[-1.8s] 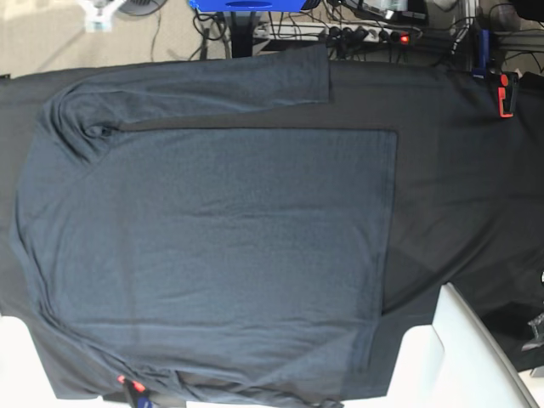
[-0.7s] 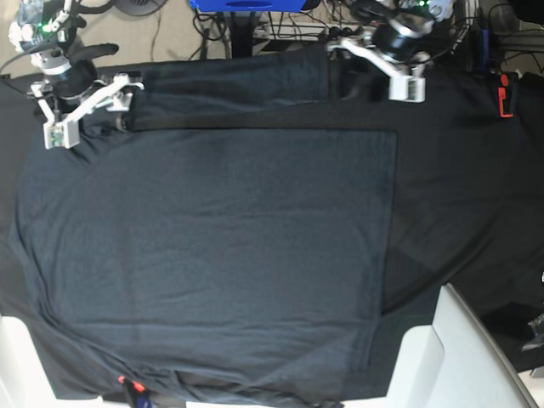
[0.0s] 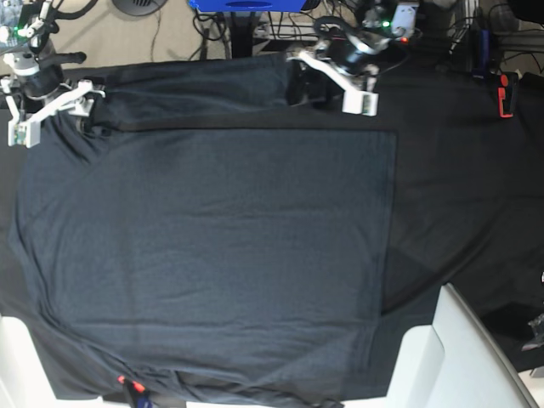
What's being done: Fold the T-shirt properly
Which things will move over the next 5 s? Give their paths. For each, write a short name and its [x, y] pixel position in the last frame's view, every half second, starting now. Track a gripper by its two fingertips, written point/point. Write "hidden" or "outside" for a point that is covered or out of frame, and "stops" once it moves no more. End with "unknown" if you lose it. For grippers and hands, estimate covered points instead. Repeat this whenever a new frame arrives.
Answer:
dark blue long-sleeved T-shirt: [202, 235] [202, 235] [202, 235] [202, 235] [202, 235] [203, 240] [204, 248] [205, 255] stops
robot's left gripper: [317, 102]/[294, 99] [302, 97]/[301, 97] [312, 101]/[311, 101] [315, 102]/[313, 102] [312, 102]/[311, 102] [307, 109]/[306, 109] [303, 153]/[301, 152] [324, 226]/[323, 226] [325, 251]/[324, 250] [305, 274]/[304, 274] [311, 302]/[310, 302]
robot's right gripper: [84, 135]/[44, 129] [56, 128]/[25, 113] [48, 137]/[21, 123] [52, 128]/[33, 118] [54, 127]/[51, 125] [46, 131]/[45, 130] [32, 161]/[31, 161] [39, 173]/[38, 173] [49, 187]/[48, 187] stops

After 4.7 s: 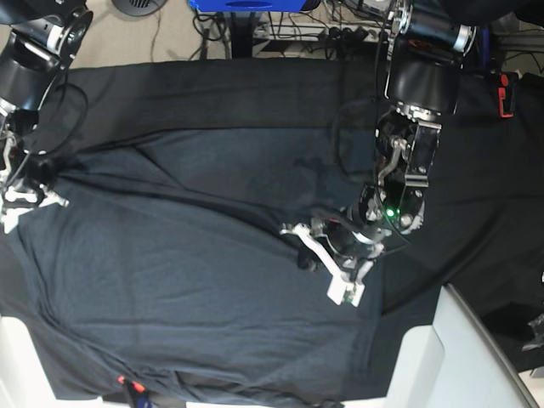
robot's left gripper: [305, 267]/[304, 267] [303, 305]/[301, 304] [287, 315]/[286, 315] [287, 326]/[285, 326] [316, 347]/[279, 341] [355, 256]/[346, 254] [400, 143]/[400, 143] [387, 121]/[358, 121] [406, 114]/[384, 125] [423, 122]/[403, 136] [394, 151]/[375, 165]
robot's right gripper: [48, 191]/[47, 190] [48, 191]/[47, 191] [51, 189]/[50, 189] [51, 192]/[51, 191] [60, 209]/[44, 196] [49, 192]/[31, 177] [47, 171]/[40, 152] [39, 186]/[34, 167] [36, 174]/[35, 173] stops

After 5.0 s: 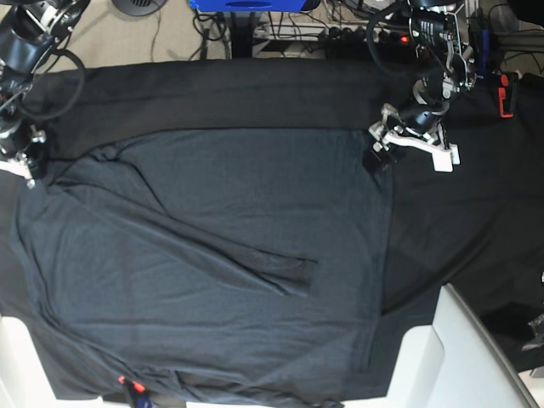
dark blue long-sleeved T-shirt: [207, 257] [207, 257] [206, 256] [206, 250] [207, 237] [211, 228] [214, 220] [217, 215] [218, 228] [217, 235] [216, 237]
robot's left gripper: [394, 151]/[375, 165] [382, 152]/[381, 153] [391, 167]/[390, 167] [398, 155]/[397, 155] [415, 124]/[414, 124] [424, 103]/[423, 103] [426, 88]/[425, 88] [417, 126]/[416, 127] [410, 147]/[409, 148] [412, 155]/[411, 156] [422, 152]/[421, 152]
robot's right gripper: [36, 172]/[36, 171] [36, 172]/[36, 171] [29, 166]/[28, 165] [19, 164]/[18, 163] [24, 132]/[23, 131] [23, 115]/[23, 114] [29, 100]/[28, 99] [27, 138]/[27, 137] [34, 160]/[33, 159] [26, 161]/[26, 160] [28, 169]/[27, 168]

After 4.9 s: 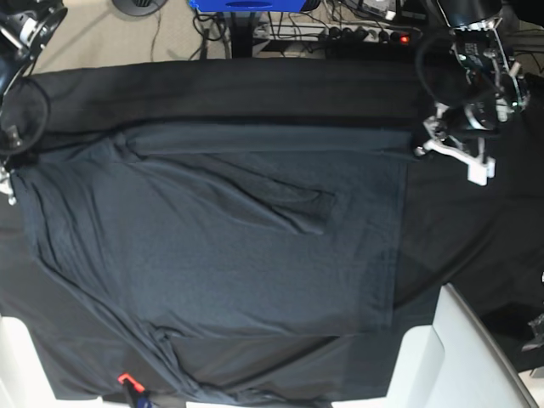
robot's left gripper: [420, 155]/[419, 156] [417, 164]/[416, 164] [416, 174]/[415, 175] [413, 182]/[412, 183] [414, 182]/[413, 183] [414, 177]/[413, 178] [417, 197]/[416, 198] [461, 207]/[442, 230] [471, 143]/[459, 146] [421, 118]/[421, 118] [435, 103]/[429, 106]
robot's right gripper: [27, 167]/[27, 166] [28, 172]/[27, 171] [28, 173]/[27, 172] [27, 173]/[27, 172] [34, 180]/[33, 179] [33, 182]/[33, 181] [32, 195]/[31, 190] [27, 218]/[19, 199] [96, 184]/[78, 177] [109, 158]/[108, 158] [62, 144]/[52, 127]

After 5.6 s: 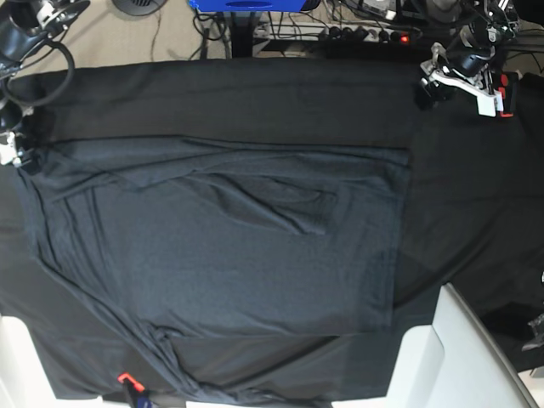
dark blue long-sleeved T-shirt: [213, 241] [213, 241] [213, 241] [213, 241] [213, 241] [213, 241] [213, 241] [213, 241] [214, 240] [219, 229] [222, 215]
robot's left gripper: [439, 102]/[425, 109] [439, 104]/[425, 111] [439, 104]/[425, 111] [434, 129]/[419, 137] [418, 144]/[407, 154] [413, 155]/[402, 165] [409, 161]/[399, 172] [401, 160]/[400, 161] [407, 159]/[406, 160] [427, 153]/[426, 154] [440, 118]/[439, 118]
robot's right gripper: [31, 169]/[28, 149] [18, 159]/[19, 139] [36, 182]/[36, 162] [42, 164]/[42, 163] [43, 163]/[43, 162] [43, 164]/[43, 162] [43, 164]/[42, 163] [43, 164]/[43, 163] [43, 164]/[42, 163] [22, 165]/[22, 164] [26, 135]/[26, 134]

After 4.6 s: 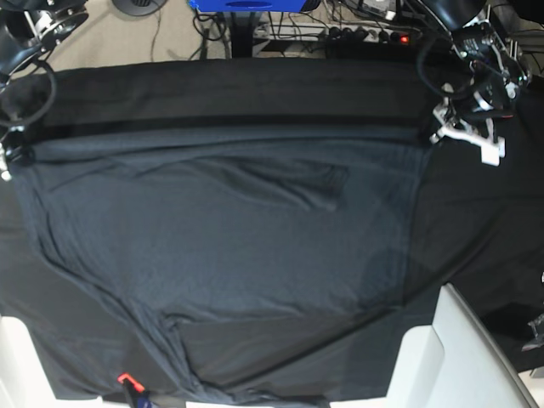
dark blue long-sleeved T-shirt: [220, 226] [222, 213] [225, 199] [227, 186] stops
robot's left gripper: [430, 145]/[429, 146] [439, 113]/[438, 113] [441, 98]/[440, 98] [441, 96]/[440, 96] [449, 81]/[424, 100] [531, 97]/[508, 120] [527, 140]/[498, 156] [520, 145]/[489, 155] [520, 146]/[488, 156] [512, 142]/[481, 153] [509, 136]/[479, 148]
robot's right gripper: [22, 164]/[22, 163] [25, 132]/[25, 131] [31, 116]/[31, 115] [33, 114]/[33, 113] [23, 128]/[21, 105] outside [32, 237]/[13, 225] [54, 238]/[32, 230] [68, 240]/[45, 236] [58, 235]/[36, 229] [73, 234]/[56, 232]

